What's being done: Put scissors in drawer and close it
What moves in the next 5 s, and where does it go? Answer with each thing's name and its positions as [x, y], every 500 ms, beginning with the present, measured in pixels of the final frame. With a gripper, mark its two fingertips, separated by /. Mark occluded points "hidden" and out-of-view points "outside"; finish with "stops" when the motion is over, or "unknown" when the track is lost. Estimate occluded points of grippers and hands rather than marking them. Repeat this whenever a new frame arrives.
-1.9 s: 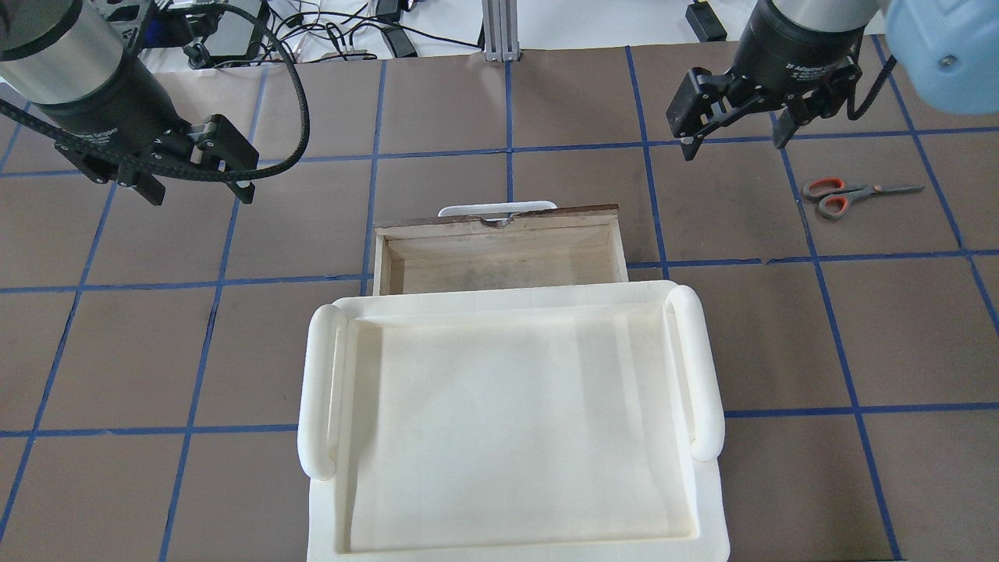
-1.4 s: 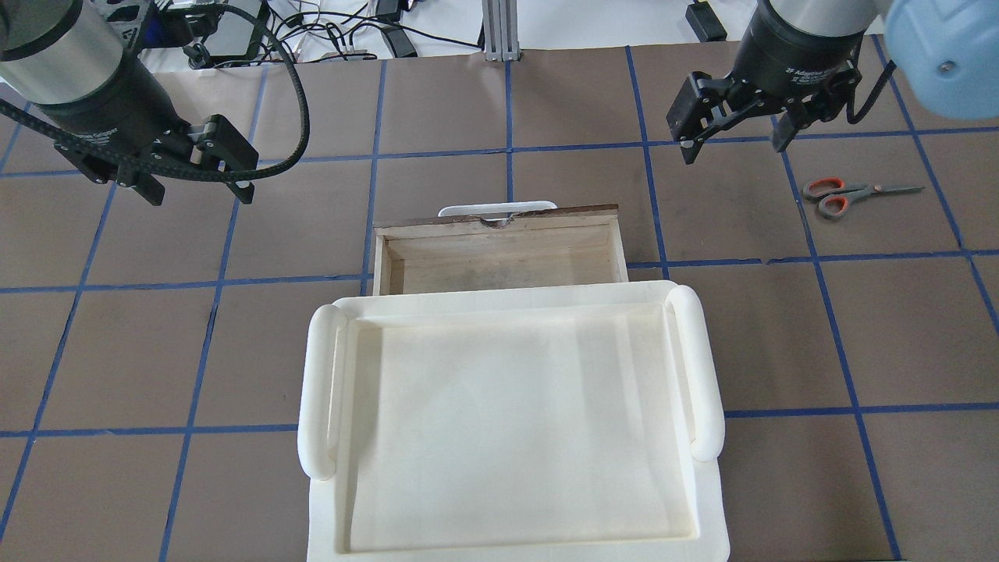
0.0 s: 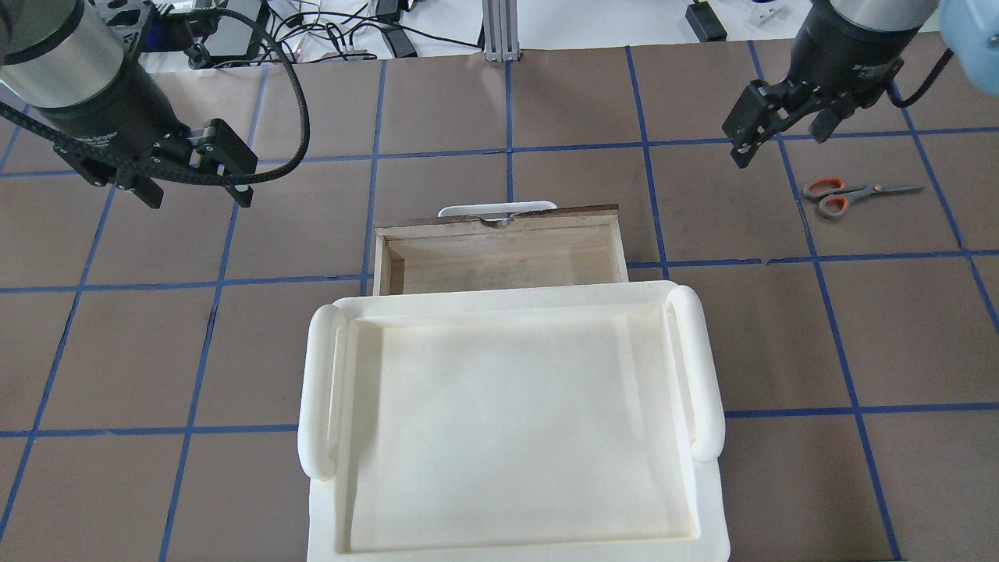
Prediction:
orange-handled scissors: [855, 194] [855, 194] [855, 194] [855, 194] [855, 194] [855, 194] [855, 195] [858, 193] [882, 170] [868, 149] [750, 174]
robot's right gripper: [740, 159]/[814, 136] [848, 201]/[891, 165] [902, 218]/[910, 172] [896, 215]/[888, 168] [883, 212]/[871, 169] [878, 208]/[868, 172] [875, 204]/[867, 174] [874, 196]/[870, 179] [900, 172]/[894, 153] [893, 152]/[885, 131] [769, 170]/[760, 147]

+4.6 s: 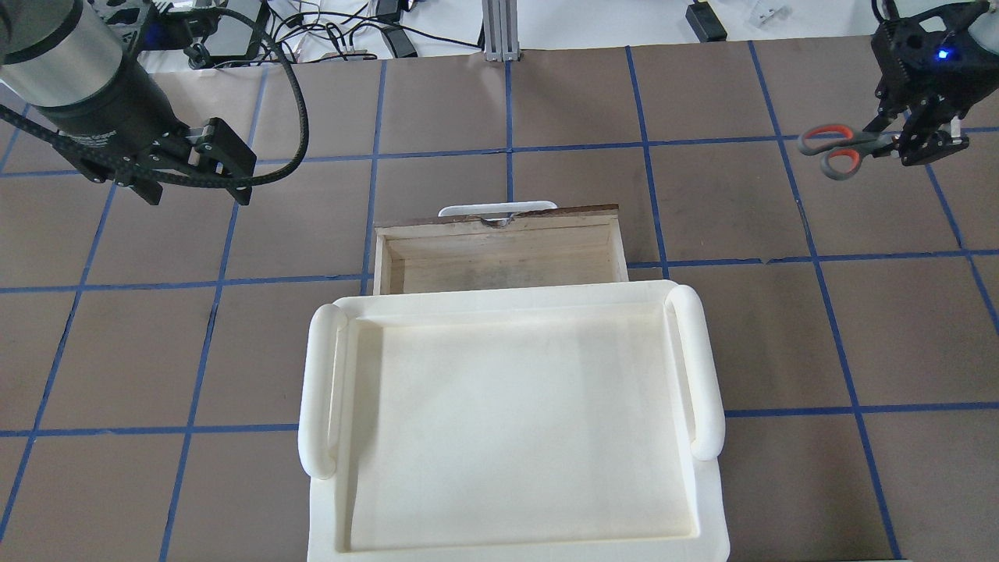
orange-handled scissors: [866, 147] [737, 178] [607, 208] [510, 241] [487, 257] [487, 262] [487, 265] [488, 270] [489, 276] stops
robot's right gripper: [885, 152]/[876, 130] [753, 174]/[744, 151] [615, 215]/[608, 193] [524, 250]/[519, 229] [499, 268]/[495, 247] [500, 274]/[496, 253] [497, 276]/[494, 255] [500, 281]/[499, 251] [514, 259]/[514, 219] [610, 179]/[622, 133] [690, 164]/[731, 121]

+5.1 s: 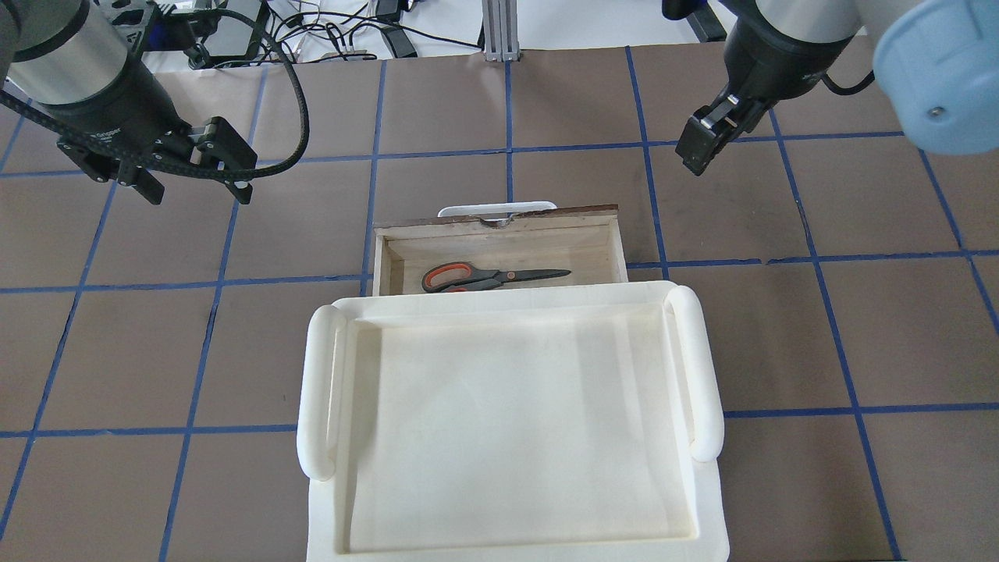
robot's left gripper: [143, 166]/[232, 170] [145, 162]/[233, 166] [161, 129]/[247, 132] [244, 108]/[322, 108] [328, 123]/[395, 117] [380, 153]/[441, 145] [403, 167]/[461, 156] [408, 182]/[464, 170] [408, 193]/[465, 180] [407, 195]/[465, 183] [408, 202]/[466, 188]
robot's right gripper: [695, 166]/[743, 126] [697, 170]/[764, 150] [686, 153]/[776, 141] stops

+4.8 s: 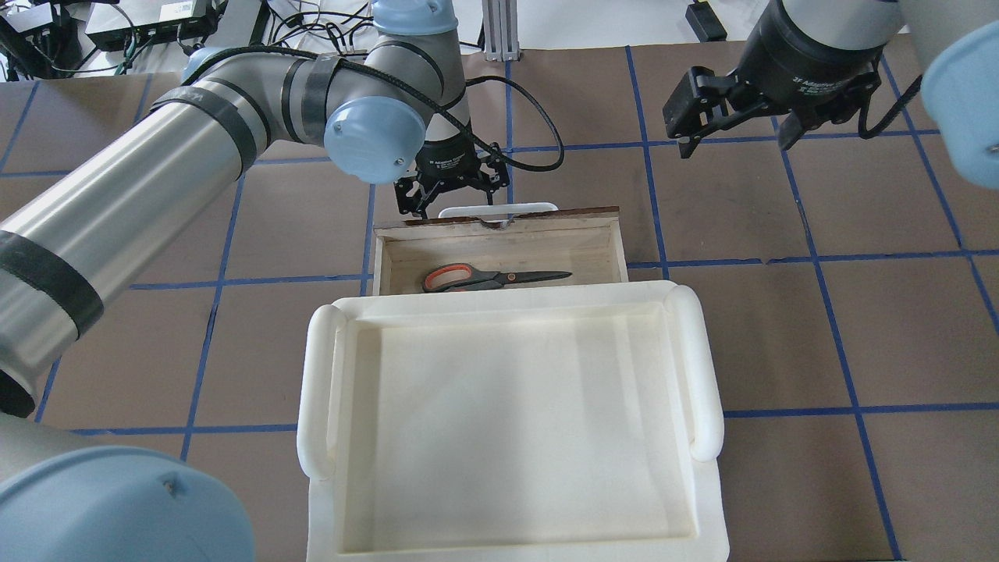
wooden drawer with white handle: [501, 279] [502, 283] [502, 286] [503, 289] [500, 297] [501, 308] [501, 311] [501, 311] [501, 314] [500, 325] [499, 336]
robot's left gripper: [408, 199]/[466, 186] [406, 207]/[465, 194] [407, 207]/[465, 194] [406, 208]/[465, 196] [403, 217]/[462, 205] [401, 232]/[460, 219] [403, 229]/[463, 216] [402, 225]/[461, 212] [401, 235]/[461, 222] [397, 249]/[457, 237] [393, 262]/[455, 251]

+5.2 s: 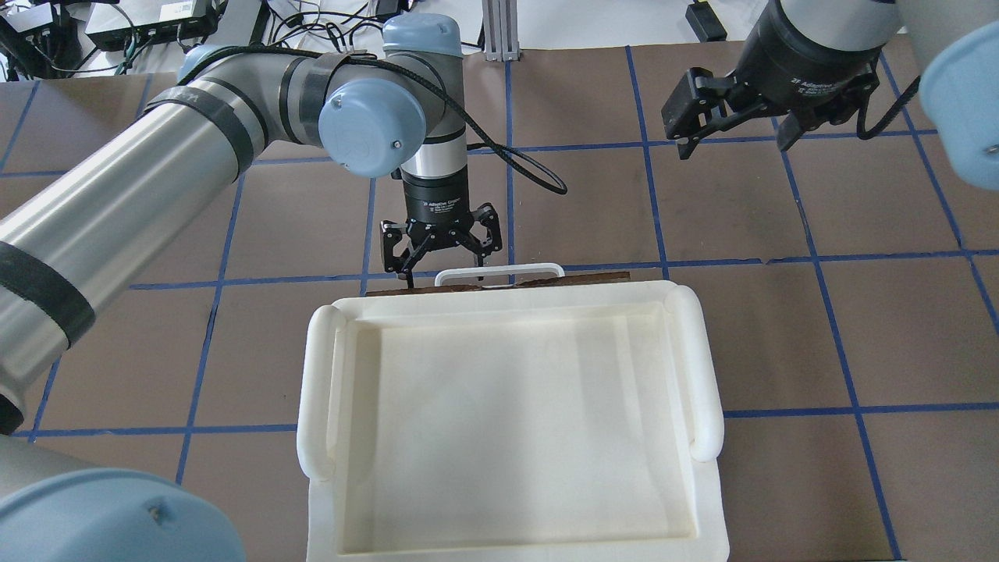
wooden drawer with white handle: [499, 342] [499, 354] [499, 362] hidden hidden hidden hidden hidden hidden hidden hidden
robot's left gripper: [393, 268]/[454, 258] [390, 283]/[453, 272] [388, 291]/[451, 280] [388, 296]/[450, 285] [386, 299]/[449, 288] [387, 301]/[450, 292] [388, 301]/[451, 292] [387, 302]/[450, 293] [386, 269]/[449, 257] [375, 214]/[441, 202] [309, 134]/[384, 131]

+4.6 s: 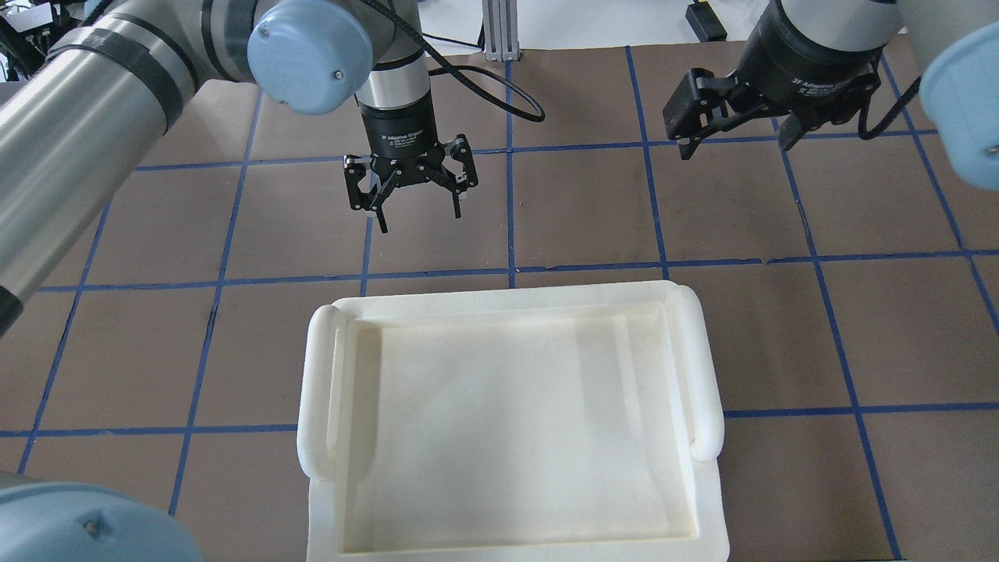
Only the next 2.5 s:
robot's left gripper: [371, 207]/[438, 196] [299, 126]/[374, 124] [200, 81]/[283, 80] [137, 74]/[226, 77] [145, 118]/[233, 119] [166, 127]/[253, 128]

